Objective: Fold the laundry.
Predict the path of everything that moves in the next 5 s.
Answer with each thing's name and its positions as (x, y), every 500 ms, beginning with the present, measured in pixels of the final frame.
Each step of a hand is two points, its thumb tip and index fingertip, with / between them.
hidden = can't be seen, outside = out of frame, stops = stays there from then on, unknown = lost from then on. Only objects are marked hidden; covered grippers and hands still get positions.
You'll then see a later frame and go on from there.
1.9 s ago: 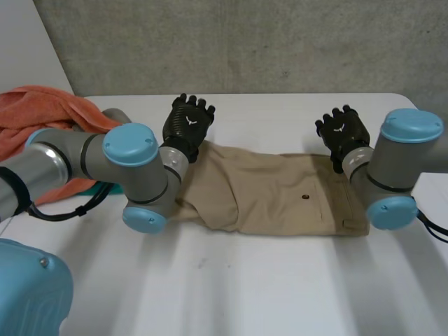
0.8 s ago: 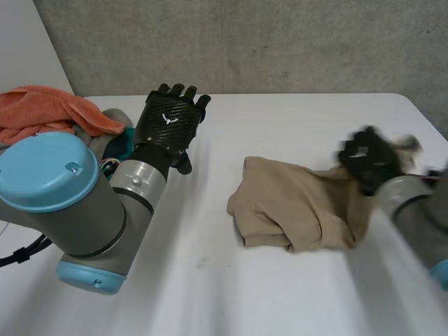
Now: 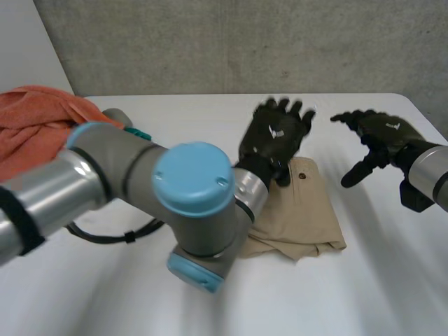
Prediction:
khaki shorts: (287, 209) (278, 211) (278, 211) (312, 173) (372, 150) (414, 140) (416, 144) stops
orange towel: (48, 145) (48, 145) (48, 145) (48, 145) (48, 145) (48, 145) (65, 151) (150, 181) (235, 211) (268, 222) (266, 215)
left robot hand: (283, 182)/(311, 113) (242, 239)/(253, 183) (264, 183)/(314, 95) (267, 202)/(326, 109) (272, 203)/(332, 108) (216, 165)/(254, 78) (107, 102)/(103, 32) (153, 142)/(159, 73) (199, 182)/(214, 114) (166, 183)/(180, 122) (167, 203)/(187, 161)
right robot hand: (346, 183)/(333, 119) (323, 228)/(303, 178) (329, 245)/(313, 181) (348, 177)/(339, 146) outside outside (349, 144)/(323, 84) (357, 165)/(331, 104) (364, 187)/(338, 124) (363, 205)/(329, 147) (332, 214)/(302, 186)

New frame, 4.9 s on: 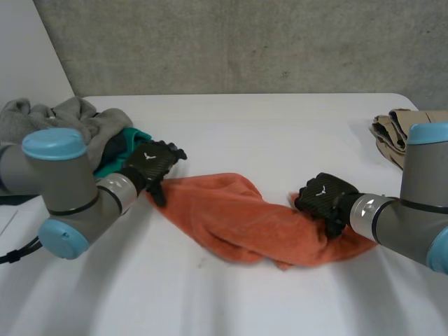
orange towel: (262, 222) (282, 189) (266, 101) (260, 134) (260, 180) (265, 182) (267, 183) (262, 147) (259, 170) (269, 78) (264, 128)
left robot hand: (162, 203)/(185, 156) (186, 201)/(195, 179) (158, 114)/(165, 91) (153, 168)/(165, 132) (146, 216)/(158, 181) (140, 197)/(151, 171) (139, 190)/(150, 169) (102, 132)/(111, 108) (85, 122)/(92, 99) outside (141, 178)/(152, 155)
right robot hand: (330, 233)/(299, 207) (339, 136)/(312, 106) (356, 87)/(339, 58) (347, 157)/(329, 129) (339, 221)/(318, 193) (357, 208)/(330, 171) (355, 203)/(322, 175) (408, 128)/(391, 107) outside outside (380, 176)/(364, 157)

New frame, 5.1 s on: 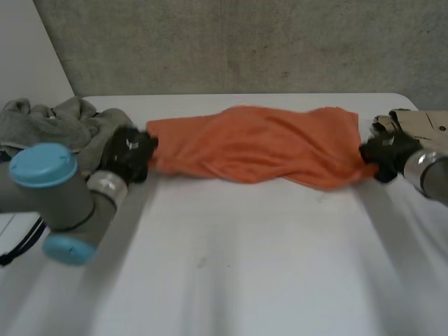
orange towel: (262, 147) (272, 182) (272, 190) (270, 187) (270, 187) (270, 187) (280, 189) (309, 196) (287, 197) (265, 198) (234, 201)
left robot hand: (141, 178)/(152, 155) (128, 182)/(143, 159) (135, 168)/(150, 135) (137, 167)/(155, 113) (139, 174)/(159, 111) (145, 176)/(165, 111) (148, 181)/(168, 114) (155, 183)/(176, 116) (183, 185)/(206, 121) (212, 188)/(237, 125) (159, 159)/(169, 85)
right robot hand: (380, 176)/(364, 157) (401, 177)/(381, 154) (392, 162)/(375, 125) (401, 190)/(381, 144) outside outside (410, 205)/(394, 163) outside outside (353, 214)/(333, 189) (232, 242)/(180, 195)

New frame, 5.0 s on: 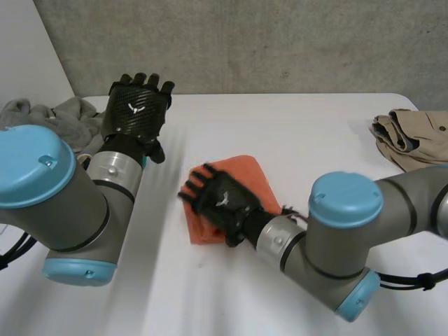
orange towel: (234, 201) (234, 201) (232, 201) (229, 200) (227, 200) (305, 171) (384, 143) (431, 126) stops
gray towel: (63, 139) (63, 139) (63, 139) (63, 139) (63, 139) (63, 139) (63, 139) (63, 139) (63, 139) (63, 139) (87, 108)
left robot hand: (159, 159)/(169, 85) (230, 218)/(240, 155) (196, 230)/(204, 170) (210, 215)/(240, 149) (223, 200)/(276, 127) (232, 184)/(282, 106) (241, 168)/(289, 84) (211, 150)/(248, 65) (122, 128)/(138, 51) (56, 126)/(55, 64) (84, 75)/(90, 47)
right robot hand: (232, 242)/(180, 195) (279, 197)/(262, 143) (279, 211)/(252, 161) (263, 222)/(239, 167) (247, 234)/(225, 174) outside outside outside outside (320, 150)/(287, 86) (321, 208)/(285, 151)

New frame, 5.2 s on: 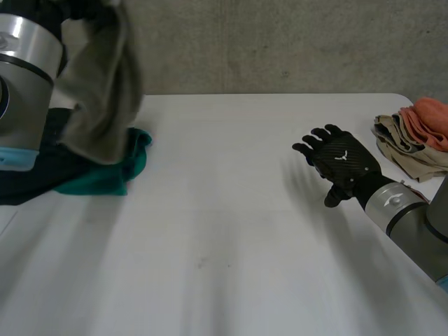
gray towel: (102, 87) (272, 204) (272, 204) (272, 204) (232, 168) (224, 134) (255, 137) (257, 121) (244, 149) (240, 177) (240, 176)
left robot hand: (97, 20)/(106, 2) (271, 207)/(286, 148) (254, 224)/(269, 175) (237, 242)/(252, 201) (198, 133)/(215, 99) (146, 70)/(153, 39) (118, 82)/(126, 65) (128, 96)/(137, 80) (134, 163)/(144, 139) (143, 211)/(156, 174) (152, 217)/(167, 172)
right robot hand: (328, 204)/(294, 146) (370, 177)/(352, 115) (363, 189)/(339, 129) (356, 201)/(326, 144) (350, 212)/(319, 153) (358, 120)/(349, 102) (406, 73)/(395, 58) (380, 96)/(366, 80) (359, 169)/(339, 147) (351, 216)/(327, 192) (351, 222)/(327, 196)

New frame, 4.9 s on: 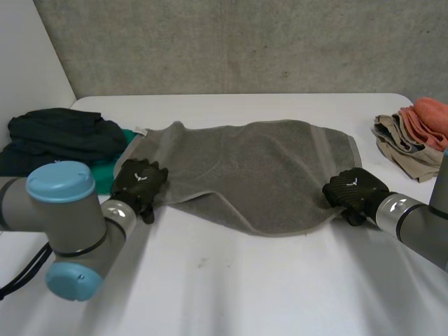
gray towel: (240, 176) (244, 182) (252, 195) (258, 206) (251, 198) (252, 198) (270, 202) (288, 205) (277, 204) (258, 207) (249, 204)
left robot hand: (149, 220)/(165, 174) (155, 204)/(169, 168) (145, 200)/(158, 170) (135, 195)/(149, 170) (134, 187)/(149, 135) (124, 208)/(142, 156) (115, 197)/(129, 141) (107, 186)/(116, 125) (140, 191)/(153, 128) (214, 208)/(236, 150) (167, 192)/(175, 153)
right robot hand: (351, 221)/(328, 196) (356, 216)/(332, 192) (364, 200)/(343, 180) (370, 184)/(351, 165) (349, 166)/(327, 123) (368, 224)/(339, 173) (381, 200)/(357, 159) (395, 177)/(374, 145) (330, 190)/(303, 156) (329, 227)/(304, 182) (329, 233)/(309, 205)

